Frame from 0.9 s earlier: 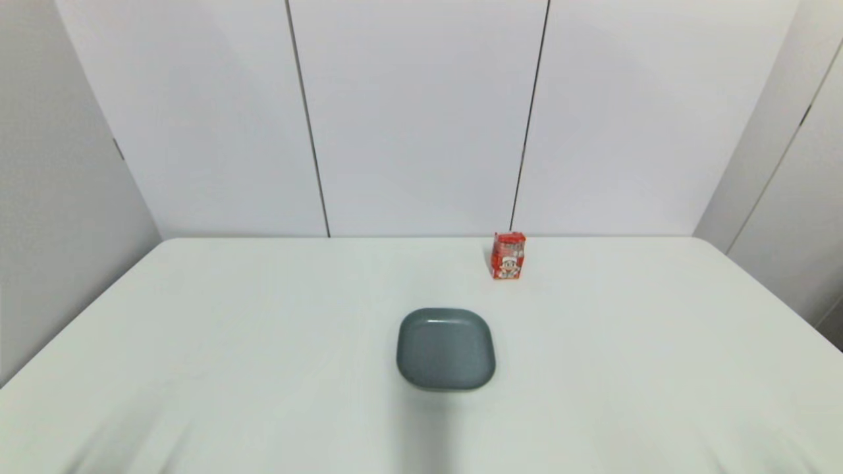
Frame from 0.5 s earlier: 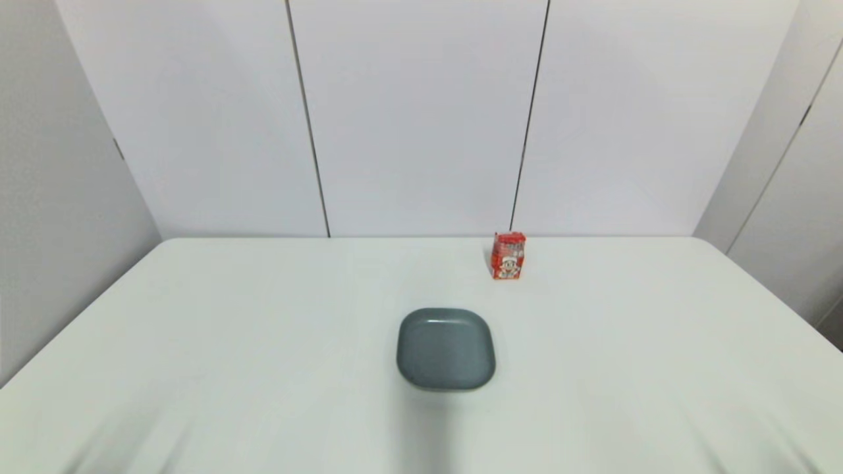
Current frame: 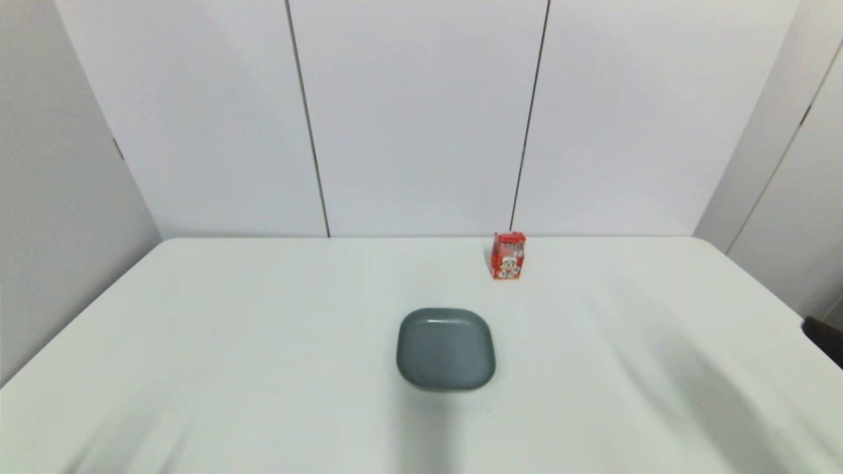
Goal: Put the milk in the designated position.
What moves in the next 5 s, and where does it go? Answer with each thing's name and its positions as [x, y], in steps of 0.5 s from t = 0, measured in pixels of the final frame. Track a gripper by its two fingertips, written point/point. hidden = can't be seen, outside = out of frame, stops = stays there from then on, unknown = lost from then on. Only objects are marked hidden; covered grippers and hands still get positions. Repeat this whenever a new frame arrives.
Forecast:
red milk carton: [508, 255] [508, 255] [508, 255] [509, 255] [514, 253] [521, 252] [518, 259] [484, 280] [490, 342] [496, 392] [479, 429]
robot's right gripper: [793, 331]/outside [597, 220]/[654, 210] [521, 242]/[565, 230] [498, 257]/[536, 244] [502, 258]/[524, 251] [514, 257]/[521, 255] [525, 252]/[532, 249] [474, 280]/[480, 272] [479, 353]/[481, 341] [490, 410]/[489, 393] [468, 445]/[467, 427]

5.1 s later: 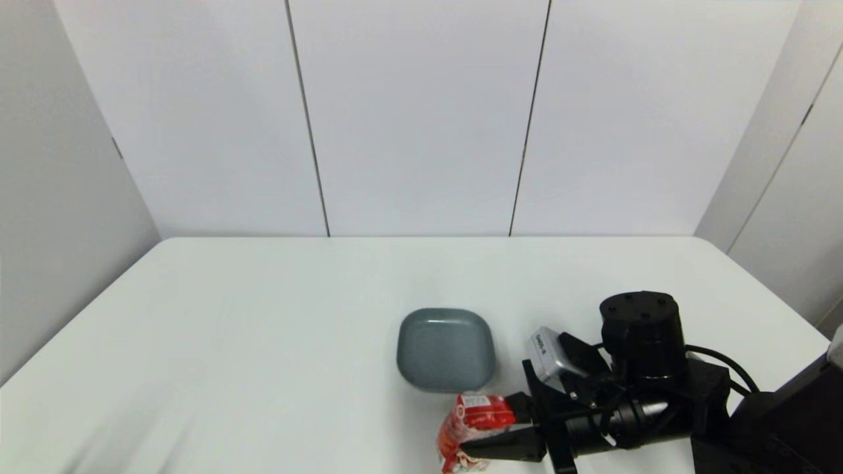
red milk carton: [476, 433] [455, 415] stops
robot's right gripper: [467, 447]/[465, 428] [454, 433]/[456, 391] [458, 434]/[461, 371] [515, 313]/[535, 297] [681, 268]/[734, 271] [836, 343]/outside outside outside outside stops

